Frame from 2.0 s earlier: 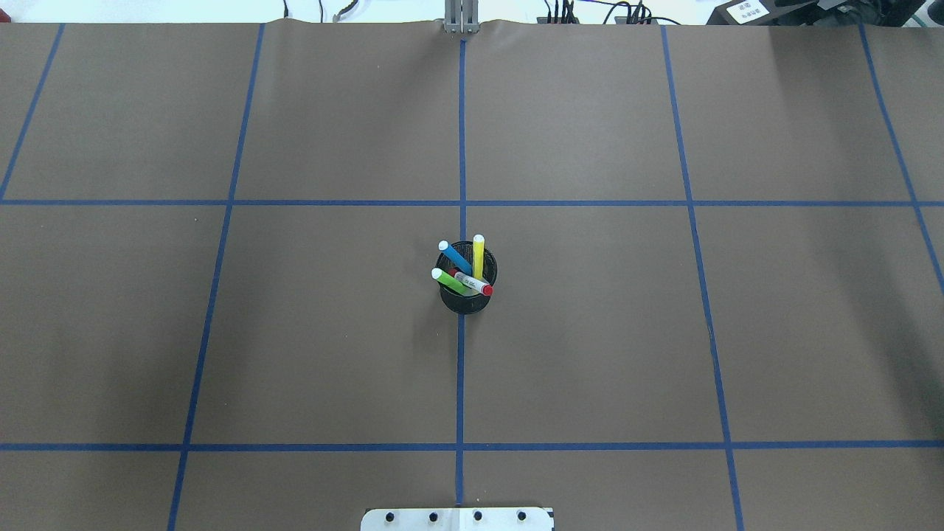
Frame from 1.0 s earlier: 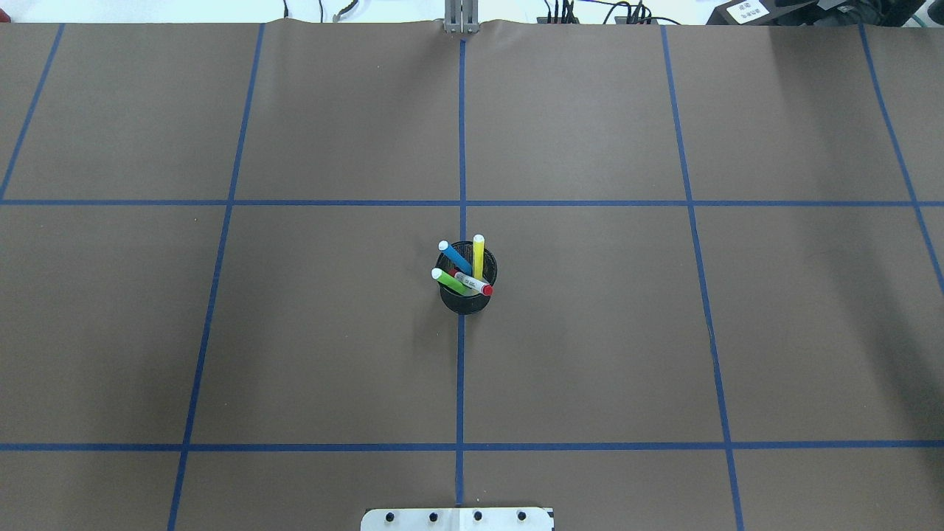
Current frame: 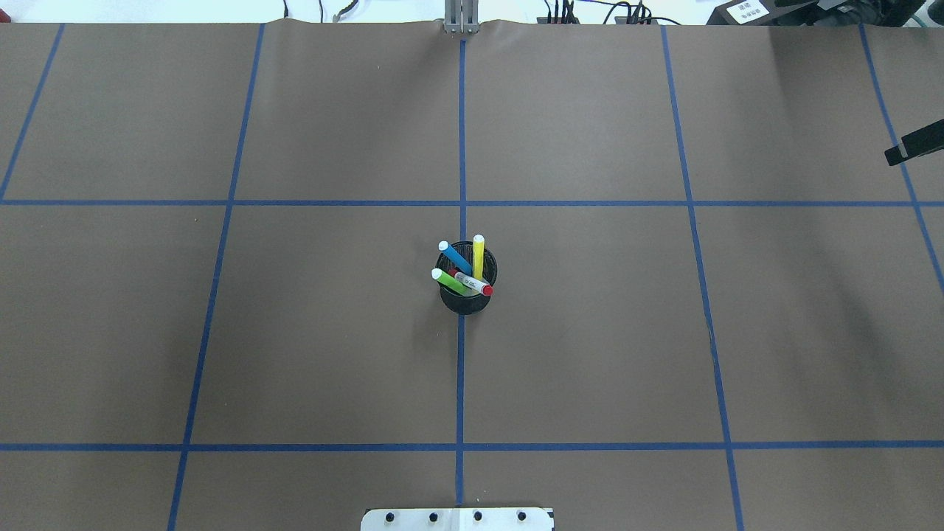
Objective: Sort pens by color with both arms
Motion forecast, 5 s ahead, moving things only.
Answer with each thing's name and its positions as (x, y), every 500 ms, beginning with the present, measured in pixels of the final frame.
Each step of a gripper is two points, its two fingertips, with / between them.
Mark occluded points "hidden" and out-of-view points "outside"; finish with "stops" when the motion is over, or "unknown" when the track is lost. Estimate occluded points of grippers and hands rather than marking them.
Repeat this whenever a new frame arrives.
robot's left gripper: outside outside (70, 119)/(124, 113) (207, 155)/(262, 150) (311, 187)/(367, 181) (386, 215)/(432, 215) (416, 219)/(454, 225) (440, 209)/(480, 216) (439, 205)/(472, 216) (429, 211)/(457, 222) (434, 235)/(461, 248)
robot's right gripper: (891, 157)/(943, 145) (829, 143)/(882, 138) (785, 154)/(841, 152) (767, 169)/(824, 164) (765, 171)/(822, 166) stops

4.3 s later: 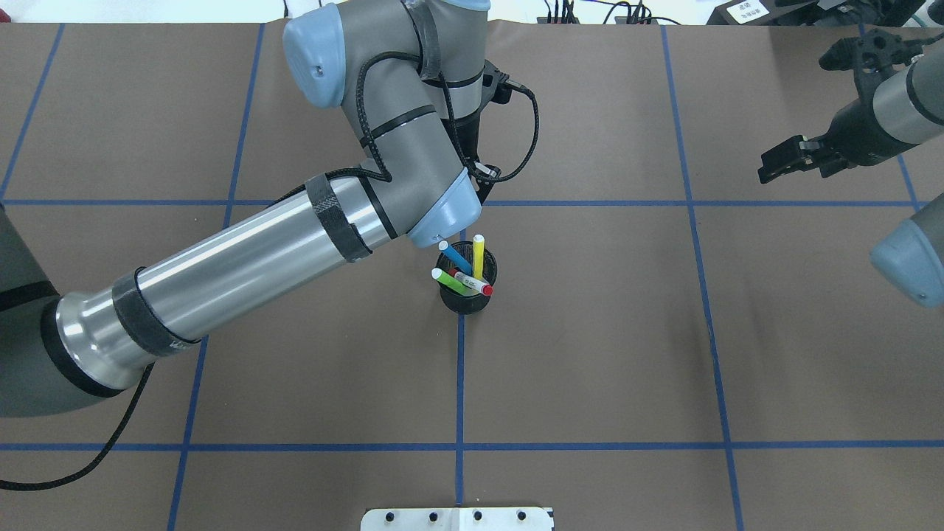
blue pen: (462, 264) (462, 264) (462, 264) (462, 264) (463, 266) (460, 262) (450, 245) (449, 213) (460, 174) hidden hidden
robot's left gripper: (430, 207)/(460, 218) (433, 228)/(461, 240) (433, 240)/(457, 252) (438, 245)/(451, 251) (447, 243)/(457, 247) (438, 247)/(448, 253) (420, 231)/(431, 237) (412, 205)/(425, 209) (432, 173)/(445, 170) (498, 158)/(509, 152) (545, 133)/(554, 126)

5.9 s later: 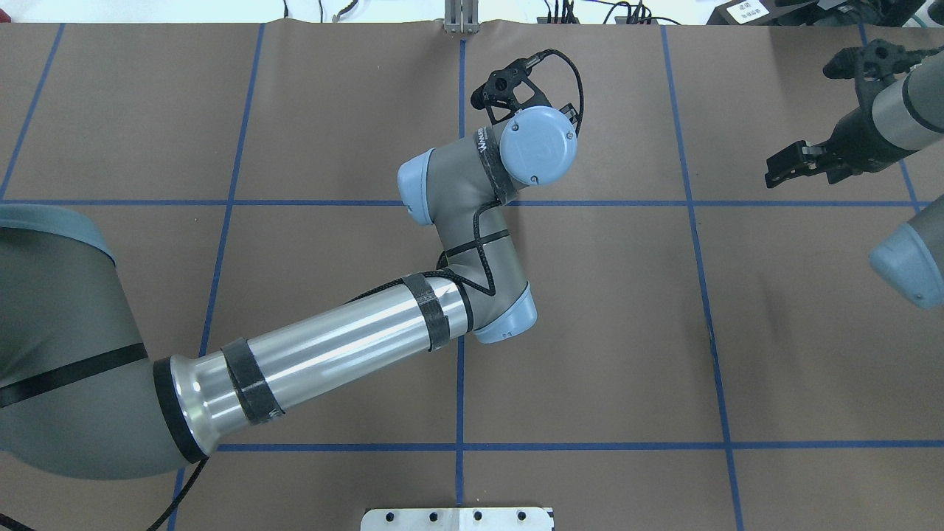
robot's left gripper: (531, 137)/(539, 131) (526, 149)/(537, 142) (531, 153)/(561, 137) (540, 146)/(590, 127) (511, 159)/(573, 145) (413, 188)/(479, 184) (307, 182)/(373, 187) (228, 173)/(290, 190) (199, 176)/(257, 196) stops
robot's right gripper: (769, 181)/(827, 177) (769, 181)/(826, 177) (769, 181)/(826, 177) (768, 180)/(825, 176) (767, 179)/(825, 175) (756, 172)/(814, 171) (673, 163)/(732, 174) (567, 208)/(633, 222) (492, 248)/(559, 262) (455, 261)/(518, 265) (457, 267)/(493, 265)

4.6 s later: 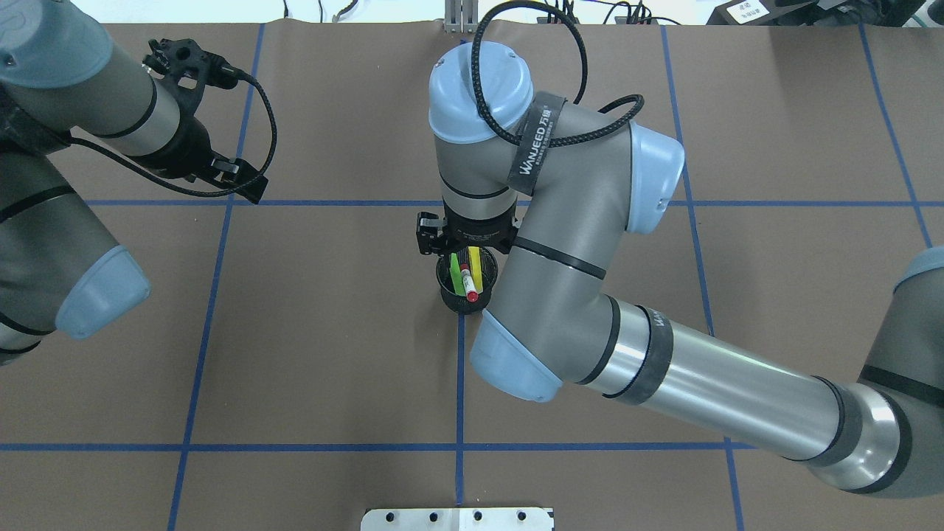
white pen with red cap: (468, 280) (468, 280) (468, 280) (468, 280) (468, 280) (468, 280) (468, 280) (467, 278) (469, 263) (477, 231) (488, 190)
robot's right gripper: (451, 261)/(512, 263) (459, 269)/(493, 266) (462, 277)/(496, 273) (462, 286)/(495, 281) (462, 290)/(492, 285) (463, 297)/(484, 293) (463, 298)/(482, 295) (463, 297)/(475, 296) (463, 288)/(475, 286) (464, 253)/(477, 251) (478, 214)/(491, 212)

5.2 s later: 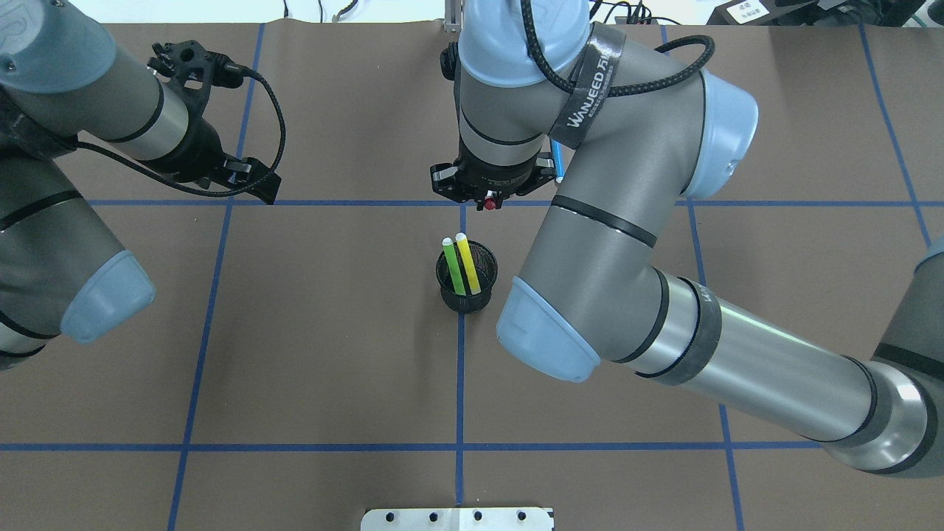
white pen with red cap: (488, 181) hidden hidden hidden hidden hidden (507, 149) stops
robot's left gripper: (212, 182)/(271, 197) (213, 183)/(272, 197) (214, 183)/(272, 198) (216, 184)/(274, 198) (218, 182)/(276, 197) (218, 182)/(277, 197) (218, 182)/(277, 197) (218, 183)/(276, 197) (224, 185)/(284, 194) (283, 200)/(344, 196) (330, 230)/(393, 219)
robot's right gripper: (480, 204)/(493, 202) (480, 174)/(491, 173) (493, 145)/(503, 144) (501, 132)/(510, 131) (506, 145)/(515, 144) (507, 158)/(516, 157) (507, 162)/(518, 161) (498, 161)/(525, 158) (493, 141)/(544, 138) (524, 117)/(577, 116) (552, 109)/(606, 108)

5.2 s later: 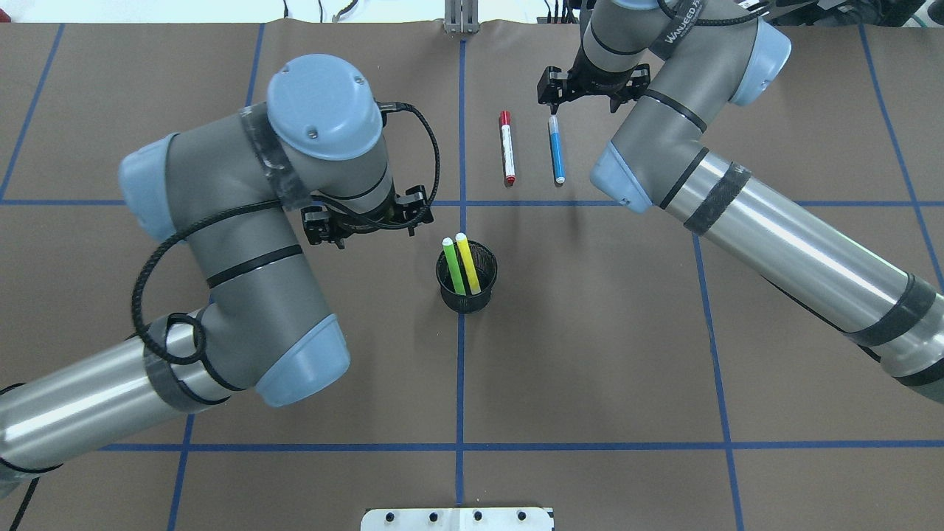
robot's left gripper: (342, 239)/(406, 228) (370, 252)/(431, 239) (394, 239)/(452, 225) (410, 236)/(456, 225) (424, 234)/(449, 228) (424, 235)/(449, 230) (427, 236)/(451, 231) (433, 233)/(458, 230) (420, 215)/(444, 220) (415, 222)/(440, 234) (423, 229)/(446, 241)

